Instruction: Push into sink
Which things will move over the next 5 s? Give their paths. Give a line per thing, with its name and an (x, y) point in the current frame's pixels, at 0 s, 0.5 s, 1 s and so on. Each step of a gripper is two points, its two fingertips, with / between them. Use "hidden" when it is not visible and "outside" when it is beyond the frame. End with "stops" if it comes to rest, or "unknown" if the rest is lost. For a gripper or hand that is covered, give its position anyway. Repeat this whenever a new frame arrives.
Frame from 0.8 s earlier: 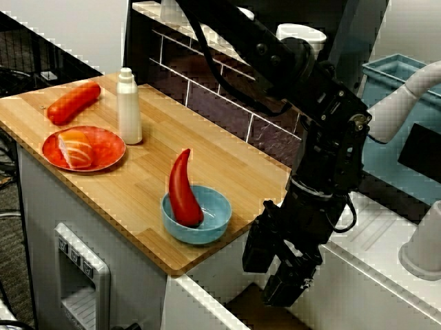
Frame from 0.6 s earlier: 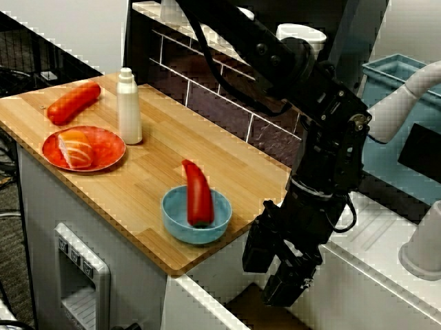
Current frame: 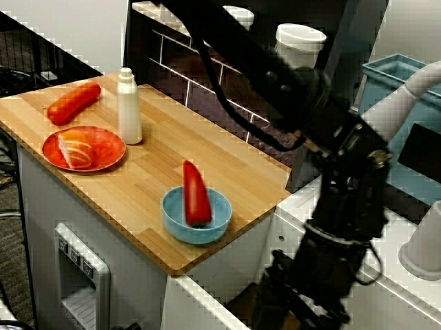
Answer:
red chili pepper: (196, 196) (190, 195) (187, 195) (188, 195) (187, 195) (187, 195) (187, 195) (187, 195) (190, 196) (194, 197) (196, 197)
black gripper: (265, 329)/(298, 329) (255, 243)/(287, 263) (241, 204)/(272, 239) (223, 229)/(250, 268) (207, 205)/(233, 233) (208, 175)/(236, 196) (196, 144)/(222, 162) (172, 134)/(197, 151) (157, 140)/(180, 157) (150, 147)/(171, 165) (142, 157)/(162, 176)

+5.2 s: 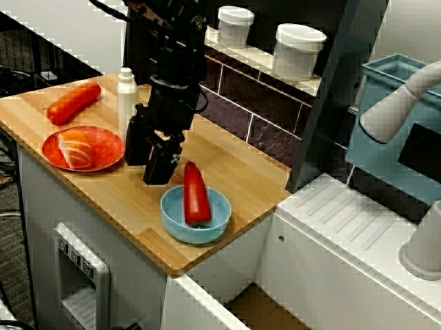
blue bowl: (196, 214) (196, 214) (210, 225) (230, 257) (251, 289) stops
red chili pepper: (196, 197) (196, 197) (209, 206) (247, 267) (284, 328) stops
black gripper: (136, 164)/(156, 182) (135, 175)/(155, 194) (154, 190)/(176, 208) (204, 236)/(229, 263) (254, 283)/(281, 318) stops

